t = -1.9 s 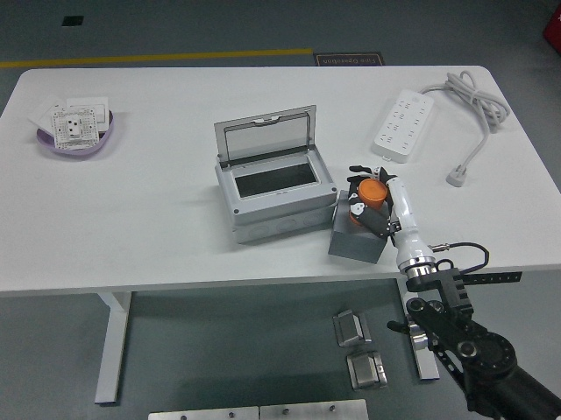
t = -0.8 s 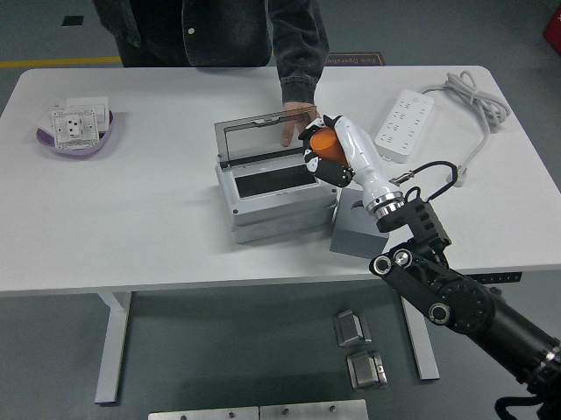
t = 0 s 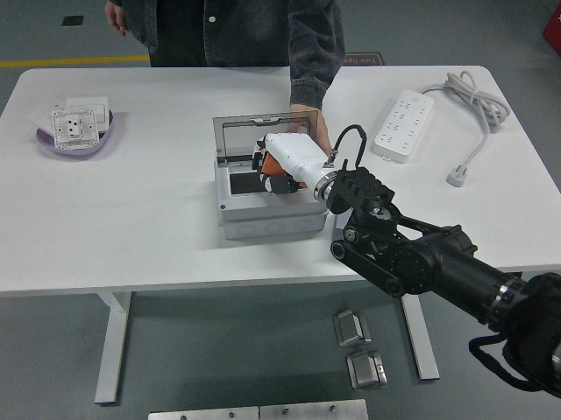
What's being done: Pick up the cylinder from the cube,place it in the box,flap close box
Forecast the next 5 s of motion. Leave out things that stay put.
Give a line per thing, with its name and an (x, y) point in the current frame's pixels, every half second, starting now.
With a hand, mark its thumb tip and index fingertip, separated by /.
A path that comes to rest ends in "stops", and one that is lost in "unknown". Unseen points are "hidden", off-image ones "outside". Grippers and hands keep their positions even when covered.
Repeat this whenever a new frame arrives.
orange cylinder: (281, 169) (276, 170) (277, 182) (279, 186) stops
gray box with clear lid: (271, 177) (271, 177) (271, 177) (271, 177) (271, 177) (271, 182) (272, 188) stops
robot hand: (262, 177)/(254, 164) (251, 175)/(239, 149) (239, 181)/(227, 132) (230, 145)/(224, 84) (241, 119)/(241, 74) (250, 149)/(251, 114) (250, 187)/(248, 152) (284, 181)/(285, 145) (367, 156)/(375, 128) (463, 146)/(475, 127) (442, 156)/(466, 134)
human hand on the left: (121, 27)/(124, 35) (112, 35)/(112, 42) (108, 36)/(107, 44) (107, 38)/(106, 46) (107, 40)/(106, 49) (106, 39)/(105, 47) (103, 32)/(102, 40) (48, 30)/(46, 39) outside outside outside
human hand on the right: (287, 145)/(324, 162) (287, 145)/(324, 162) (287, 145)/(323, 163) (286, 146)/(322, 166) (286, 146)/(322, 166) (286, 146)/(322, 166) (286, 146)/(323, 164) (190, 104)/(216, 116) outside outside outside

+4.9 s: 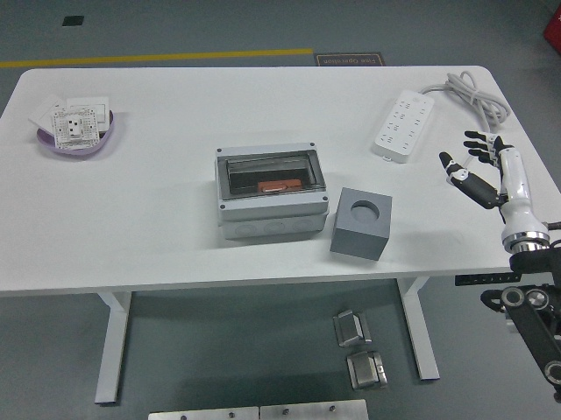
robot hand: (442, 155)/(465, 134) (444, 160)/(466, 136) (447, 166)/(469, 141) (452, 172)/(475, 151) (453, 142)/(474, 121) (464, 98)/(483, 77) (494, 81)/(512, 60) (509, 75)/(528, 54) (512, 75)/(531, 53) (513, 76)/(533, 54) (516, 75)/(536, 54)

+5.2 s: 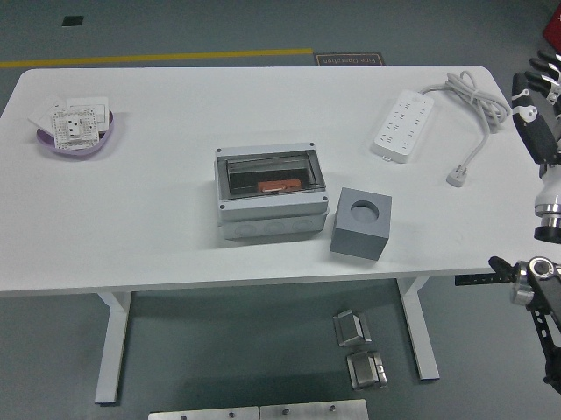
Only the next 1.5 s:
robot hand: (518, 74)/(538, 53) (524, 72)/(544, 52) (527, 69)/(548, 48) (529, 66)/(550, 45)

